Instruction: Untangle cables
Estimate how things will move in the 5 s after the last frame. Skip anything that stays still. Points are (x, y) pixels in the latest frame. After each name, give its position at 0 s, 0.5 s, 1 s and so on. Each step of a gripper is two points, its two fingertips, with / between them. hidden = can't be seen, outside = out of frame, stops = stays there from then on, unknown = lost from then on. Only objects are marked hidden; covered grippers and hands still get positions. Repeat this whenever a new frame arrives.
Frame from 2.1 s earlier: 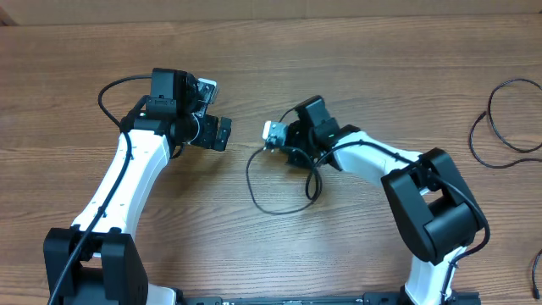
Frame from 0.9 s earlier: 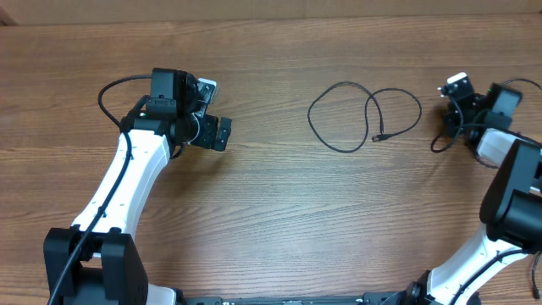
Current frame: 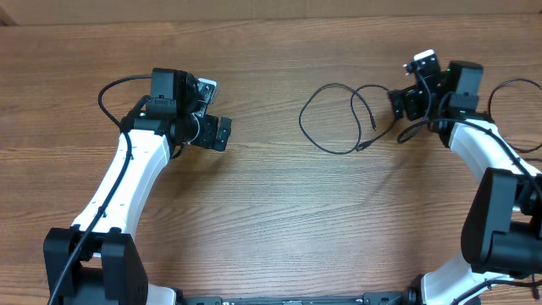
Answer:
looped black cable: (348, 117) (348, 117) (348, 117) (348, 117) (348, 117) (348, 117) (348, 117) (362, 115) (398, 111) (439, 120) (484, 137)
curved black cable: (508, 127) (508, 127) (508, 127) (508, 127) (508, 127) (508, 127) (508, 127) (508, 127) (508, 127) (514, 132) (525, 140)
robot's right gripper: (388, 94)/(424, 79) (349, 108)/(378, 89) (343, 119)/(371, 102) (346, 122)/(375, 107) (348, 122)/(375, 108) (349, 120)/(375, 106) (351, 119)/(377, 105) (366, 116)/(394, 105) (402, 111)/(434, 106) (472, 127)/(510, 134) (497, 137)/(533, 152)

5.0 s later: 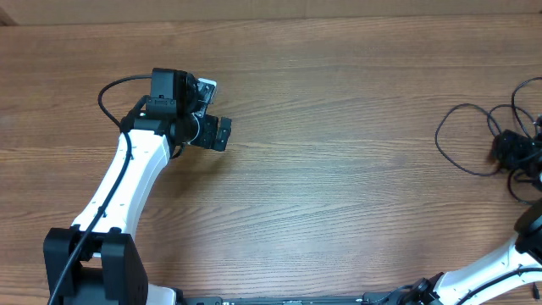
robot's left gripper: (193, 122)/(230, 131) (193, 122)/(230, 131) (193, 122)/(230, 131) (193, 122)/(230, 131) (193, 122)/(230, 131) (193, 122)/(230, 131) (193, 122)/(230, 131) (193, 122)/(230, 131) (193, 121)/(230, 131) (199, 106)/(239, 122) (196, 103)/(238, 121)
robot's right gripper: (497, 137)/(533, 152) (476, 94)/(518, 102) (427, 87)/(472, 91) (355, 120)/(395, 122) (345, 127)/(384, 129) stops

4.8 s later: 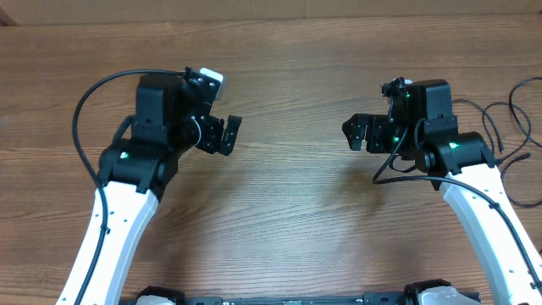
robot's left gripper: (197, 102)/(240, 120) (197, 112)/(239, 129) (209, 121)/(252, 139) (175, 144)/(222, 156) (152, 166)/(199, 170) (143, 179)/(188, 177) stops

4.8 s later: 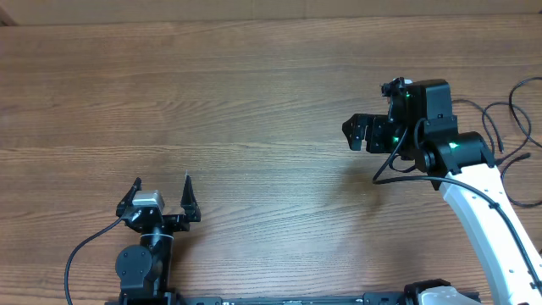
robot's right gripper: (345, 127)/(384, 129) (345, 127)/(384, 129) (349, 131)/(388, 132) (359, 134)/(399, 132) (366, 151)/(406, 146) (367, 156)/(407, 151) (364, 169)/(403, 161) (372, 176)/(411, 171) (381, 173)/(422, 168) (383, 173)/(428, 166) (383, 173)/(428, 166)

